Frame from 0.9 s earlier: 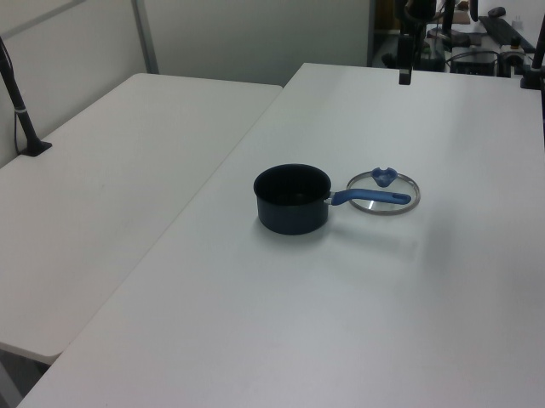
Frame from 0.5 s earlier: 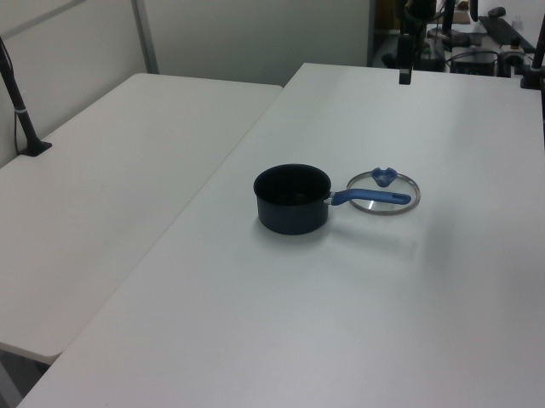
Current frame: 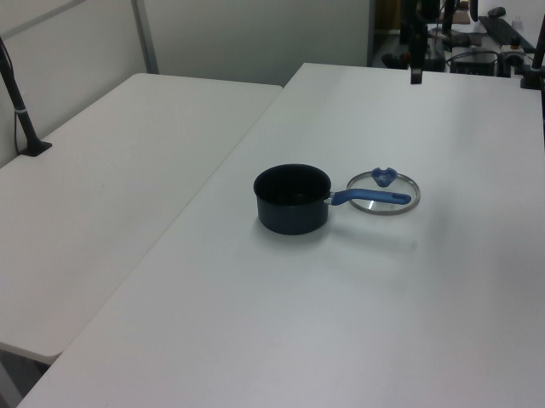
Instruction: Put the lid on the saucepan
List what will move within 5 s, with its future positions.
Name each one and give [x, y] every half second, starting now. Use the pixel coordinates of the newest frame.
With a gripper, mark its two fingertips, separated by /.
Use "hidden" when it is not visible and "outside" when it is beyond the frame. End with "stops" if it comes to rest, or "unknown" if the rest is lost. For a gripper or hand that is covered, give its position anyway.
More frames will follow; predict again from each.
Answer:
glass lid with blue knob: [383, 191] [383, 191] [383, 191] [383, 191] [379, 184] [360, 156] [321, 128] [289, 164] [289, 173] [289, 181] [284, 183]
gripper: [418, 66]/[417, 85] [405, 121]/[407, 140] [389, 157]/[391, 177] [384, 167]/[387, 185] [384, 172]/[387, 186] [366, 132]/[366, 145] [327, 108]/[325, 121] [298, 146]/[294, 159] [298, 154]/[294, 168] [299, 159]/[295, 175] [310, 143]/[303, 164]

